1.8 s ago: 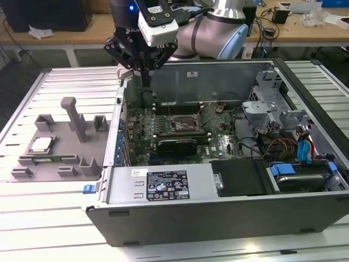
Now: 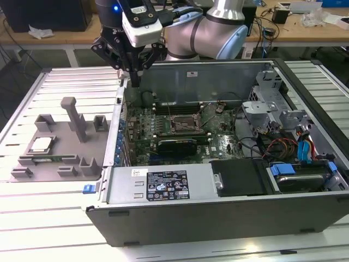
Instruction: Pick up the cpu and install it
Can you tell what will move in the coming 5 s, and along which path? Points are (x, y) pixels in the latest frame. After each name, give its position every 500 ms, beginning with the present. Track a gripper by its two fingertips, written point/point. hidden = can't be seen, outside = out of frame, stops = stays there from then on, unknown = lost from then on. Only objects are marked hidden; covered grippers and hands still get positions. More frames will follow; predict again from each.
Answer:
gripper: (137, 90)/(137, 90) (133, 90)/(133, 90) (130, 90)/(130, 90) (126, 90)/(125, 90) (122, 90)/(121, 90) (119, 90)/(118, 90) (115, 91)/(115, 91) (111, 91)/(110, 91) (107, 91)/(106, 91) (102, 91)/(102, 91) (98, 91)/(98, 91)

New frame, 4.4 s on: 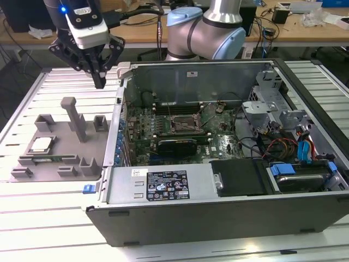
gripper: (103, 91)/(103, 91) (99, 91)/(99, 91) (94, 91)/(94, 91) (89, 92)/(88, 92) (83, 92)/(83, 92) (78, 92)/(77, 92) (71, 92)/(71, 92) (66, 93)/(66, 93) (59, 93)/(58, 93) (52, 93)/(52, 93) (46, 93)/(46, 93)

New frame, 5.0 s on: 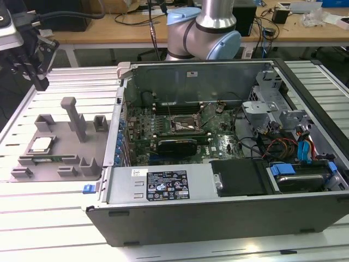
gripper: (46, 93)/(46, 93) (40, 94)/(39, 94) (34, 98)/(34, 98) (32, 102)/(31, 102) (29, 106)/(28, 106) (27, 108)/(26, 108) (27, 107)/(27, 107) (30, 106)/(30, 106) stops

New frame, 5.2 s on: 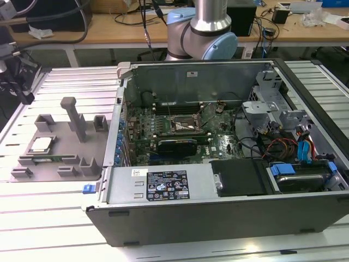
gripper: (31, 106)/(31, 106) (31, 107)/(31, 107) (31, 108)/(31, 108) (31, 108)/(31, 108) (31, 109)/(30, 109) (30, 109)/(30, 109) (30, 110)/(29, 110) (30, 110)/(29, 110) (30, 112)/(29, 112) (30, 116)/(30, 116) (29, 121)/(28, 121)

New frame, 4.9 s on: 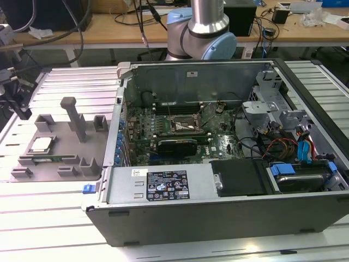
gripper: (29, 121)/(28, 121) (29, 124)/(28, 124) (30, 127)/(30, 127) (32, 129)/(31, 129) (34, 133)/(33, 133) (35, 136)/(35, 136) (36, 138)/(36, 138) (39, 142)/(39, 142) (41, 145)/(40, 145) stops

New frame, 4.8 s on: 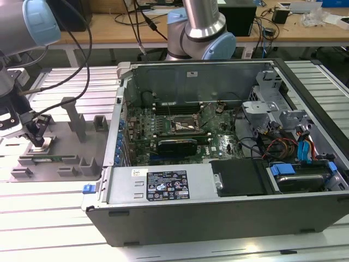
gripper: (42, 147)/(42, 147) (41, 147)/(41, 147) (41, 147)/(41, 147) (44, 147)/(38, 147) (48, 146)/(33, 147) (50, 146)/(30, 147) (52, 146)/(31, 147) (53, 145)/(32, 146) stops

